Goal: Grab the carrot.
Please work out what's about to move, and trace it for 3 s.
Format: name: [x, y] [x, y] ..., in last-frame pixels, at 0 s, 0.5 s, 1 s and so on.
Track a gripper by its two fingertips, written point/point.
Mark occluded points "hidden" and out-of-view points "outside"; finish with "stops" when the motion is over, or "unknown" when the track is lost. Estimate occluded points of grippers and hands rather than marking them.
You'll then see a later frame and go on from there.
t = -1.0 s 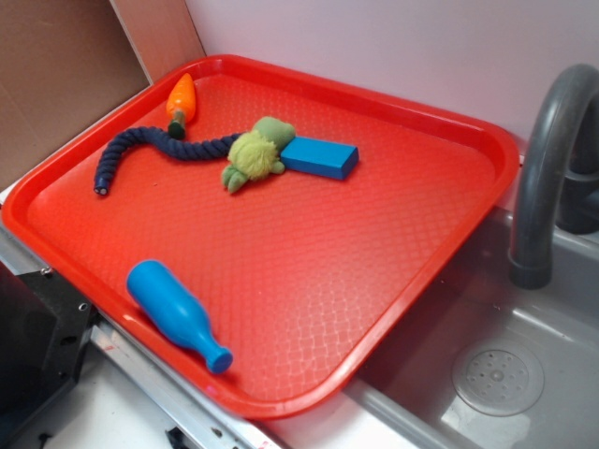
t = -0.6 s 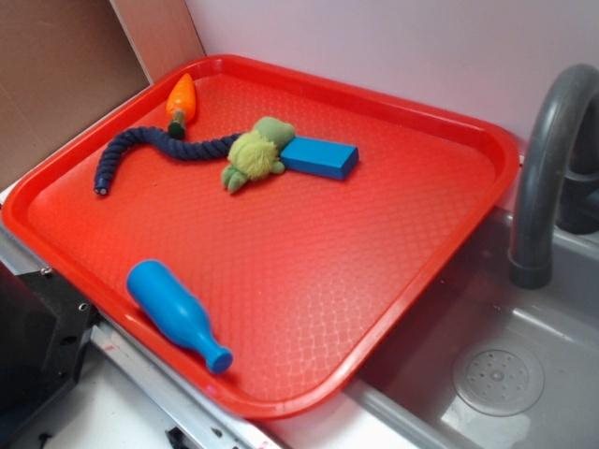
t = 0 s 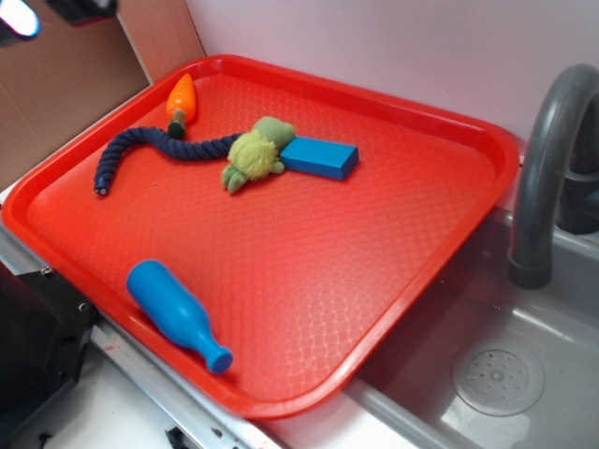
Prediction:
orange toy carrot: [181, 104] [181, 104] [181, 104] [158, 86] [119, 56] [81, 26] [58, 7]
robot's right gripper: [41, 28]/[105, 9] [124, 69]/[186, 54] [144, 94]/[201, 82] [155, 116]/[207, 104] [169, 116]/[209, 109] [130, 55]/[172, 43] outside

